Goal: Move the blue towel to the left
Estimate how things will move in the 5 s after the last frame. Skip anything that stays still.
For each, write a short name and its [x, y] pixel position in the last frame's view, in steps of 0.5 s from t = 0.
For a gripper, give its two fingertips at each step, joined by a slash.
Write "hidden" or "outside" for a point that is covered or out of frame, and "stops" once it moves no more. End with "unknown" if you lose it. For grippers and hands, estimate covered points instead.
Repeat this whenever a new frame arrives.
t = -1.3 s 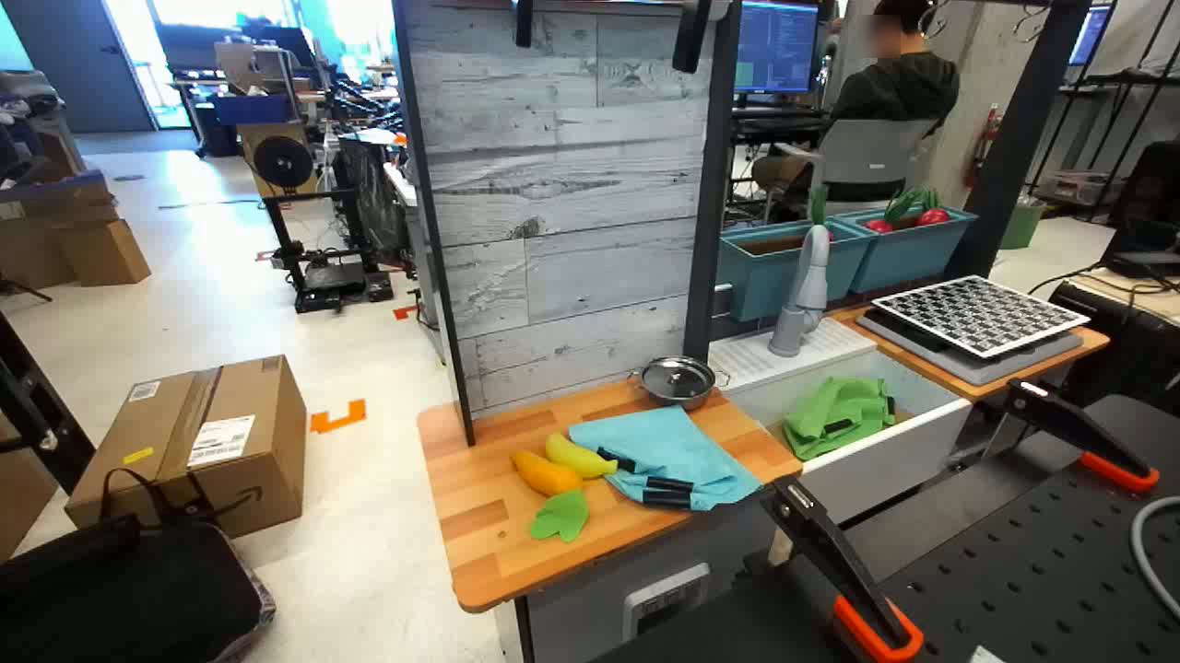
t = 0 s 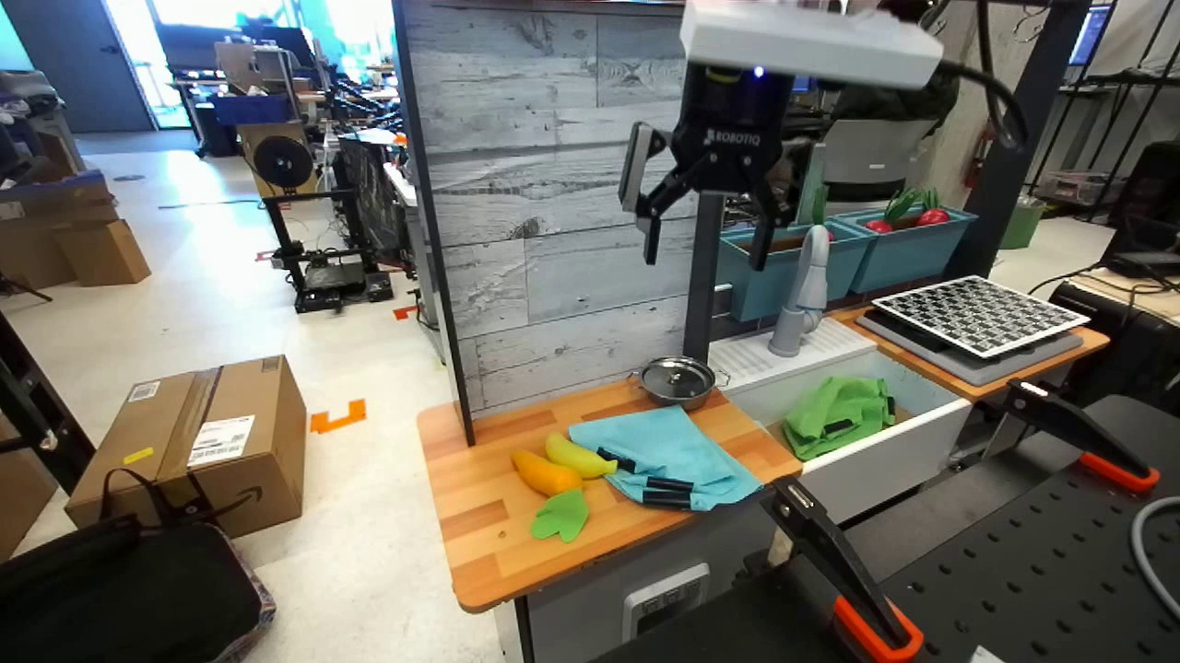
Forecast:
blue towel: [664, 457] [664, 457] [664, 457] [661, 457] [645, 459] [624, 460] [601, 455] [578, 448] [558, 445] stops
yellow toy banana: [577, 457] [577, 457] [577, 457] [574, 457] [561, 455] [541, 457] [519, 457] [500, 457] [487, 460] stops
orange plush carrot with green leaves: [551, 492] [551, 492] [551, 492] [551, 492] [547, 496] [540, 501] [534, 504] [526, 506] [516, 510] stops
gripper: [752, 267]/[654, 261] [747, 366]/[662, 358] [733, 419]/[656, 403] [719, 459]/[647, 441] [700, 465]/[630, 449] [669, 462]/[598, 454] [649, 451]/[580, 447] [624, 443]/[555, 443] [605, 440]/[537, 440] [605, 424]/[538, 422] [608, 391]/[536, 391]

